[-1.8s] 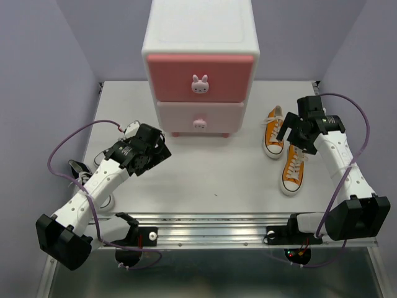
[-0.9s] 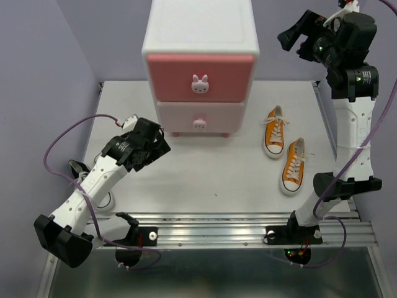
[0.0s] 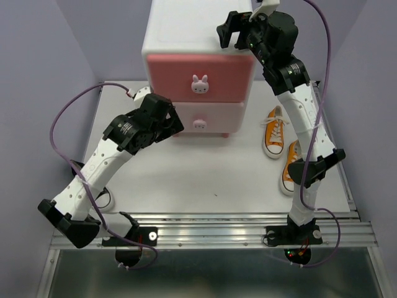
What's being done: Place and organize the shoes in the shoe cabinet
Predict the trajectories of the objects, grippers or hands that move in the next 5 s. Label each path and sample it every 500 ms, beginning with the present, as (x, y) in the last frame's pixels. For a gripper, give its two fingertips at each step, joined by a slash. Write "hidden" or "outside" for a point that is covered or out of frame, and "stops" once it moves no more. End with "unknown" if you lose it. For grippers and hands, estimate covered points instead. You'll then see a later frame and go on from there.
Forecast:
dark pink drawer with bunny knob: (200, 78) (200, 78) (200, 78) (200, 78) (200, 78) (198, 86) (196, 101) (195, 109) stops
robot's left gripper: (157, 135)/(180, 125) (185, 115)/(210, 107) (176, 86)/(202, 76) (177, 81)/(202, 75) (196, 76)/(198, 76) (195, 89)/(199, 88) (190, 133)/(194, 131) (188, 147)/(193, 144) (190, 145)/(195, 143) (179, 148)/(200, 136) (181, 130)/(201, 118)
robot's right gripper: (217, 27)/(241, 22) (213, 36)/(239, 28) (211, 37)/(237, 29) stops

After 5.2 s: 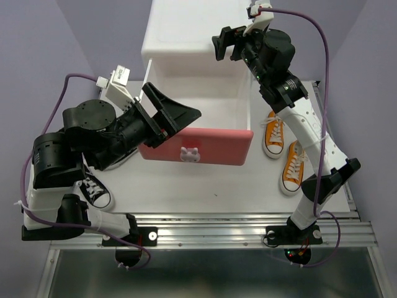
orange sneaker: (274, 132) (274, 132) (274, 132) (274, 132) (274, 132) (274, 132) (274, 132) (274, 132) (274, 132) (279, 103) (283, 38)
robot's left gripper: (183, 124)/(201, 111) (152, 64)/(176, 47) (118, 46)/(138, 25) (111, 67)/(129, 46) (117, 96)/(133, 75) (119, 117)/(135, 98) (119, 124)/(134, 104) (119, 127)/(135, 108) (119, 127)/(135, 108) (120, 129)/(135, 110) (118, 135)/(133, 115)
robot's right gripper: (212, 39)/(238, 32) (212, 37)/(238, 31) (212, 28)/(239, 25) (247, 8)/(273, 13) (288, 31)/(312, 41) (275, 98)/(296, 104) (268, 118)/(287, 122) (270, 126)/(284, 129) (275, 128)/(278, 128) (281, 108)/(281, 108) (297, 21)/(298, 21)

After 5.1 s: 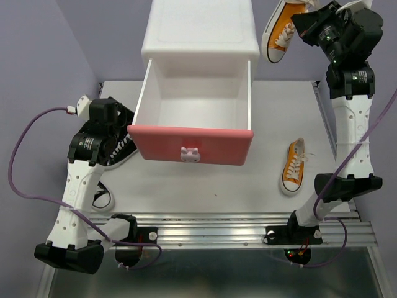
orange sneaker: (283, 24) (260, 8) (200, 26) (154, 75) (161, 95) (170, 99) (172, 98) (173, 101) (174, 102) (174, 104) (175, 107)
robot's right gripper: (295, 14)/(296, 14) outside (208, 7)/(208, 7) (161, 76)/(161, 76) (165, 94)/(166, 94) (182, 98)/(182, 98) (178, 97)/(178, 97) (177, 101)/(178, 101) (179, 101)/(179, 101) (178, 100)/(180, 101) (175, 97)/(182, 100)

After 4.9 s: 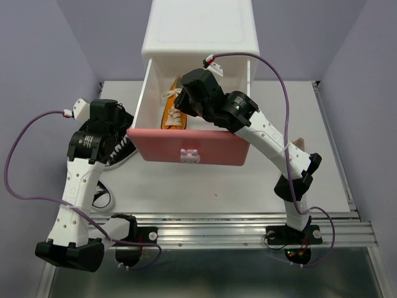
orange sneaker: (293, 168) (293, 168) (293, 168) (293, 168) (293, 168) (293, 168) (293, 168) (293, 168) (294, 167) (300, 159) (317, 91)
robot's left gripper: (114, 139)/(128, 118) (113, 139)/(127, 118) (112, 137)/(127, 116) (113, 137)/(128, 116) (115, 138)/(130, 117) (117, 145)/(131, 125) stops
robot's right gripper: (176, 98)/(182, 100) (164, 86)/(181, 93) (154, 55)/(178, 55) outside/(273, 9) (317, 55)/(337, 72) (298, 141)/(319, 152) (288, 152)/(308, 162) (289, 158)/(307, 166) (296, 162)/(300, 164) (302, 155)/(302, 155) (320, 89)/(320, 89)

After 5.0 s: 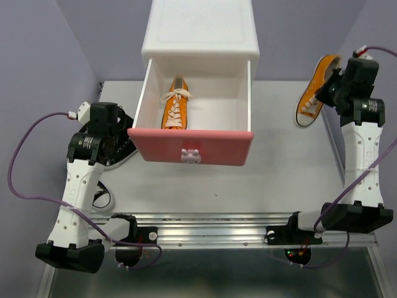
orange sneaker: (317, 91) (307, 6) (223, 12) (181, 59) (185, 91) (194, 100) (200, 103) (208, 103) stops
robot's right gripper: (320, 89)/(320, 89) outside (243, 1)/(243, 1) (187, 63)/(187, 63) (190, 94)/(190, 94) (197, 103)/(197, 103) (204, 107)/(204, 107) (211, 106)/(211, 106) (207, 102)/(207, 102) stops

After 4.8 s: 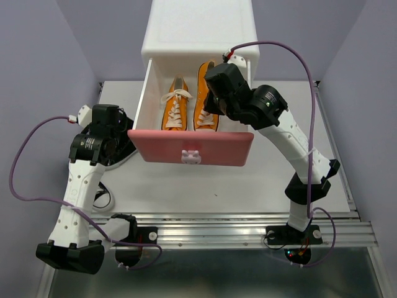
robot's left gripper: (118, 146)/(133, 125) (118, 148)/(132, 127) (117, 148)/(131, 127) (117, 148)/(131, 127) (116, 148)/(130, 127) (116, 148)/(130, 127) (116, 147)/(130, 126) (115, 141)/(130, 120) (114, 130)/(130, 110) (109, 124)/(127, 104) (94, 140)/(109, 117)
robot's right gripper: (207, 100)/(207, 100) (207, 102)/(207, 102) (205, 103)/(205, 103) (201, 105)/(201, 105) (201, 108)/(201, 108) (194, 107)/(206, 108) (190, 95)/(213, 98) (198, 73)/(223, 75) (206, 84)/(230, 84) (255, 117)/(277, 122) (220, 67)/(249, 72)

